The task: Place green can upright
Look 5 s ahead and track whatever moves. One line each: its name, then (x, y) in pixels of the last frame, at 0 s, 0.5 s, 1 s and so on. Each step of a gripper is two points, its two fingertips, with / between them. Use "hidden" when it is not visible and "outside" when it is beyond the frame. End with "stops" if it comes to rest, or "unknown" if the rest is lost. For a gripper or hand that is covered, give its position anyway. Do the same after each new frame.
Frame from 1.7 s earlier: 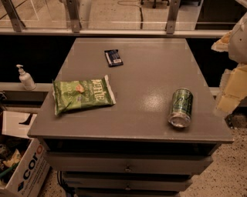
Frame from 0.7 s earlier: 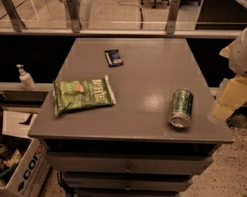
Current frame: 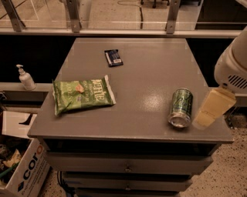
robot gripper: (197, 126)/(224, 65) (181, 124)/(214, 70) (171, 120)/(208, 70) (165, 112)/(206, 68) (161, 105)/(208, 70) (163, 104)/(217, 89) (163, 101)/(220, 99) (160, 100)/(220, 105) (153, 103)/(217, 107) (149, 103)/(212, 106) (147, 99)/(210, 102)

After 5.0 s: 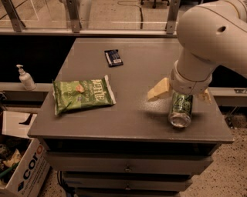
green can: (181, 108) (181, 108) (182, 106) (185, 104) (188, 102) (189, 91) (186, 79) (181, 70) (180, 69) (178, 68) (173, 60)
robot gripper: (147, 99)/(210, 102) (153, 101)/(206, 104) (160, 100)/(204, 103) (167, 98)/(203, 100) (174, 97)/(201, 98) (174, 86)/(203, 86) (169, 72)/(196, 72) (163, 62)/(189, 62) (162, 62)/(188, 62) (162, 60)/(187, 59) (161, 52)/(182, 49)

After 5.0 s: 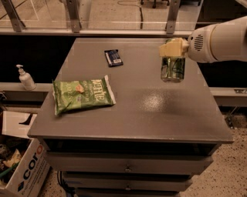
green can: (173, 60) (171, 52) (170, 49) (170, 49) (171, 48) (168, 53) (165, 57) (164, 62) (166, 68) (168, 69) (171, 68)
robot gripper: (161, 52)/(182, 49) (159, 43)/(180, 41) (159, 40)/(178, 38) (159, 40)/(178, 37) (159, 41)/(178, 36) (156, 49)/(173, 38) (154, 58)/(169, 40) (152, 65)/(166, 44) (154, 69)/(168, 50) (156, 68)/(171, 52) (159, 66)/(175, 52)

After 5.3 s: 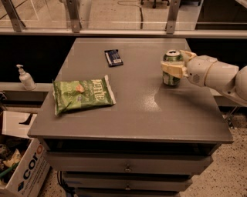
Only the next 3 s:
robot gripper: (161, 65)/(178, 52) (158, 68)/(180, 51) (156, 72)/(181, 50) (159, 73)/(190, 42) (169, 71)/(201, 35) (172, 71)/(202, 34) (179, 73)/(206, 30)

